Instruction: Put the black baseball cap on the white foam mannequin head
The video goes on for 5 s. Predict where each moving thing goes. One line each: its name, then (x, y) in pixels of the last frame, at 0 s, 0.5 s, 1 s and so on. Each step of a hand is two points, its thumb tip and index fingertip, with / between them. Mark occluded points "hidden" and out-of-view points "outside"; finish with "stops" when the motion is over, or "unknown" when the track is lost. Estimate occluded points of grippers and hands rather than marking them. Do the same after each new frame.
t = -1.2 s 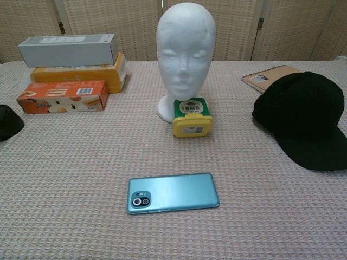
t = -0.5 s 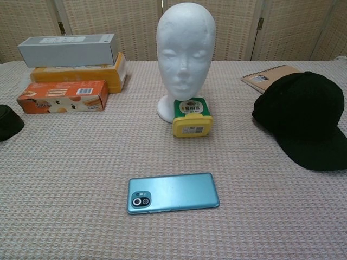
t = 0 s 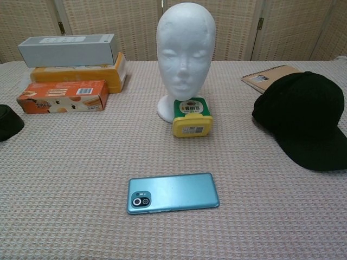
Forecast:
black baseball cap: (305, 119) (305, 119) (305, 119) (303, 118) (301, 117) stops
five-fingered robot hand: outside (346, 174)/(337, 144) (346, 175)/(332, 143) (343, 174)/(329, 143) (342, 171)/(329, 141) (344, 167)/(331, 140) (344, 164)/(332, 143) (344, 168)/(325, 140) (343, 172)/(310, 135) (320, 163)/(290, 139) (307, 154)/(290, 144)

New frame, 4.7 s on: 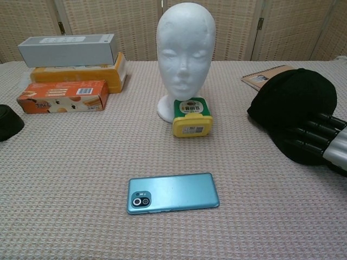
black baseball cap: (299, 115) (303, 113) (307, 100) (319, 83) (319, 45) (250, 9) (195, 0) (186, 15) (190, 31) (192, 40) (192, 41)
five-fingered robot hand: (311, 159)/(283, 141) (306, 150)/(294, 142) (314, 133)/(304, 125) outside outside outside (191, 0)/(169, 0) (187, 16)/(166, 6) (191, 43)/(167, 31) (215, 54)/(165, 25) (253, 54)/(202, 5)

